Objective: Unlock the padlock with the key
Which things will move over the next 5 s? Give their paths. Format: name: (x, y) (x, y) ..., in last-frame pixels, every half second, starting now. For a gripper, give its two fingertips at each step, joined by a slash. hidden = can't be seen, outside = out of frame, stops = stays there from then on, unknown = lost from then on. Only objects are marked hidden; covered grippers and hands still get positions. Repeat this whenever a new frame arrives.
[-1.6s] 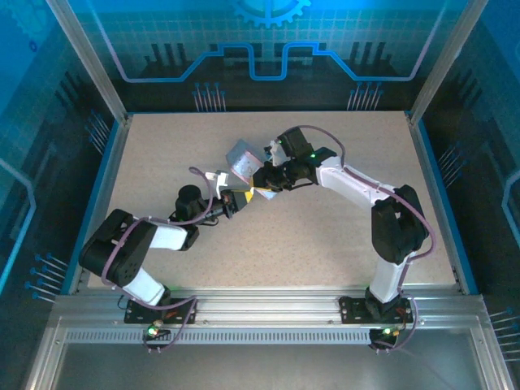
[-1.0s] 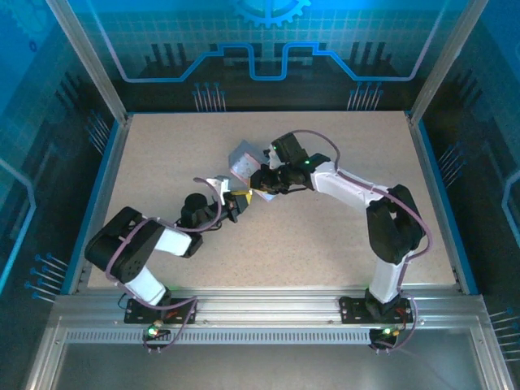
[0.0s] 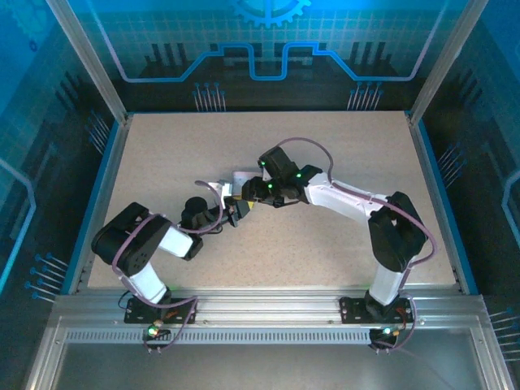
robot's left gripper: (252, 199)/(252, 199) (251, 205)/(251, 205) (255, 213)/(255, 213) (255, 214)/(255, 214) (254, 217)/(254, 217) (253, 212)/(257, 213) (242, 205)/(246, 207) (250, 213)/(253, 215) (252, 213)/(255, 215) stops
robot's right gripper: (244, 197)/(257, 199) (246, 202)/(260, 204) (253, 209)/(263, 211) (256, 210)/(261, 211) (254, 213)/(258, 214) (255, 208)/(258, 210) stops

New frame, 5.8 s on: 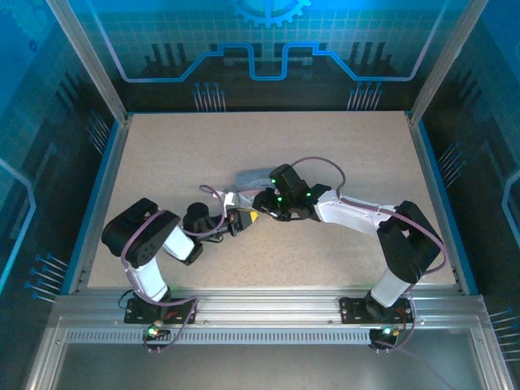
robot's left gripper: (256, 214)/(256, 214) (257, 215)/(257, 215) (255, 213)/(255, 213) (256, 213)/(256, 213) (261, 222)/(261, 222) (264, 222)/(264, 222) (259, 222)/(259, 222) (260, 225)/(260, 225) stops
robot's right gripper: (256, 206)/(264, 211) (262, 210)/(262, 210) (259, 209)/(259, 209) (259, 208)/(260, 209) (264, 215)/(264, 216) (259, 211)/(272, 218) (263, 211)/(276, 218) (270, 218)/(280, 225) (264, 218)/(272, 224) (265, 220)/(267, 222) (261, 218)/(272, 224)

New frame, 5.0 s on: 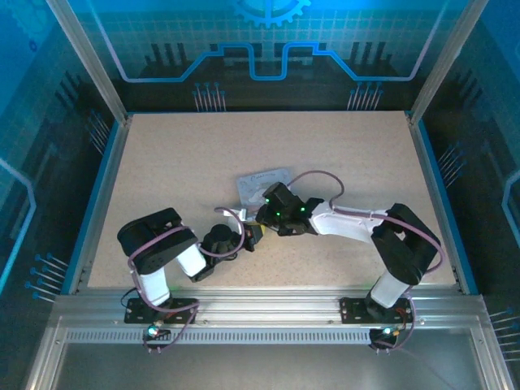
light blue tin box: (265, 192) (264, 191) (263, 191) (263, 190) (262, 189) (261, 188) (258, 188) (255, 188) (252, 187) stops
robot's left gripper: (263, 226)/(263, 226) (263, 227)/(263, 227) (263, 227)/(263, 227) (265, 227)/(265, 227) (262, 227)/(267, 229) (252, 229)/(258, 231) (237, 214)/(242, 214) (222, 207)/(228, 205) (217, 198)/(225, 196) (221, 203)/(227, 200) (225, 203)/(231, 201)
robot's right gripper: (261, 218)/(272, 224) (261, 221)/(271, 222) (262, 219)/(273, 219) (268, 219)/(269, 219) (269, 219)/(269, 219) (265, 218)/(265, 218) (259, 217)/(259, 217) (253, 215)/(253, 215) (250, 210)/(250, 210) stops

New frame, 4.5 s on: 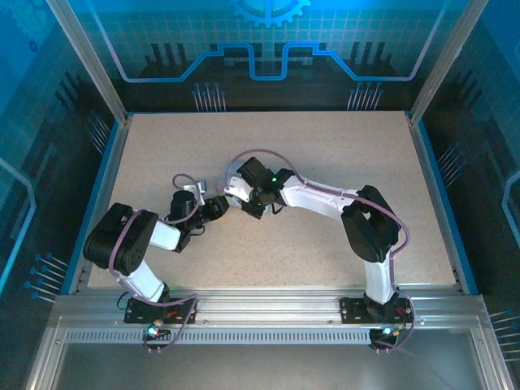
robot's left gripper: (221, 203)/(227, 200) (225, 203)/(231, 201) (226, 203)/(232, 201) (217, 193)/(225, 190) (216, 178)/(223, 174) (225, 184)/(231, 181) (223, 184)/(229, 181) (222, 185)/(229, 181) (222, 183)/(228, 179) (219, 186)/(226, 182) (217, 198)/(222, 194)

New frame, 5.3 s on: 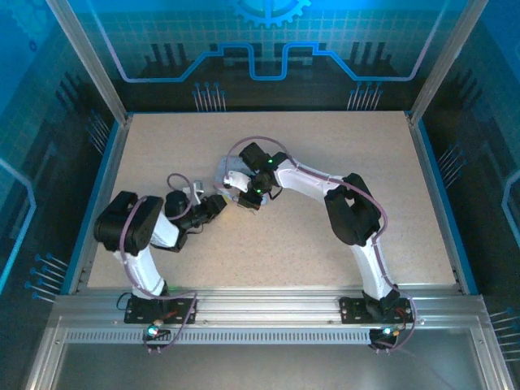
small blue padlock: (240, 203) (240, 203) (240, 203) (240, 203) (240, 203) (240, 203) (236, 202) (233, 201) (236, 200) (242, 207) (251, 223)
small silver keys: (251, 210) (251, 210) (252, 211) (252, 211) (252, 211) (251, 210) (246, 209) (244, 207) (244, 207) (247, 214) (254, 232)
robot's left gripper: (226, 203)/(228, 200) (229, 205)/(232, 201) (229, 203)/(232, 200) (231, 200)/(234, 197) (235, 200)/(235, 198) (235, 196)/(235, 196) (231, 197)/(231, 197) (225, 195)/(225, 195) (233, 191)/(233, 191) (240, 210)/(240, 210) (250, 232)/(250, 232)
robot's right gripper: (241, 204)/(241, 204) (241, 204)/(241, 204) (241, 204)/(241, 204) (242, 205)/(242, 205) (241, 205)/(241, 205) (240, 205)/(243, 197) (239, 171)/(245, 164) (246, 173)/(252, 166) (249, 173)/(256, 166) (269, 185)/(277, 179) (289, 213)/(298, 208)

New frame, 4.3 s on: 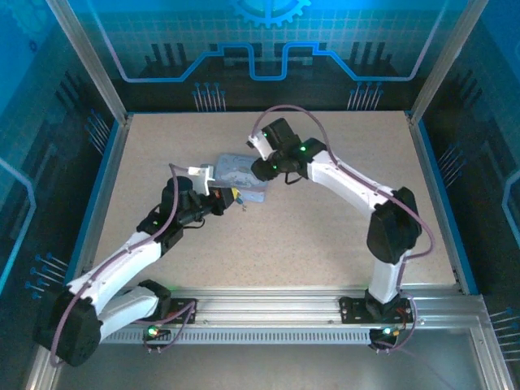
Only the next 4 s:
small blue padlock: (239, 200) (248, 217) (257, 233) (263, 229) stops
small silver keys: (244, 207) (251, 225) (258, 242) (262, 240) stops
robot's left gripper: (235, 191)/(235, 191) (246, 232)/(246, 232) (257, 225)/(258, 225) (255, 210)/(266, 213) (194, 176)/(222, 181) (169, 191)/(197, 192) (167, 183)/(195, 183) stops
robot's right gripper: (257, 171)/(265, 164) (286, 205)/(295, 200) (291, 220)/(300, 215) (293, 216)/(305, 210) (345, 193)/(376, 194) (359, 198)/(388, 202) (344, 187)/(372, 186) (341, 180)/(369, 179) (341, 180)/(369, 179)

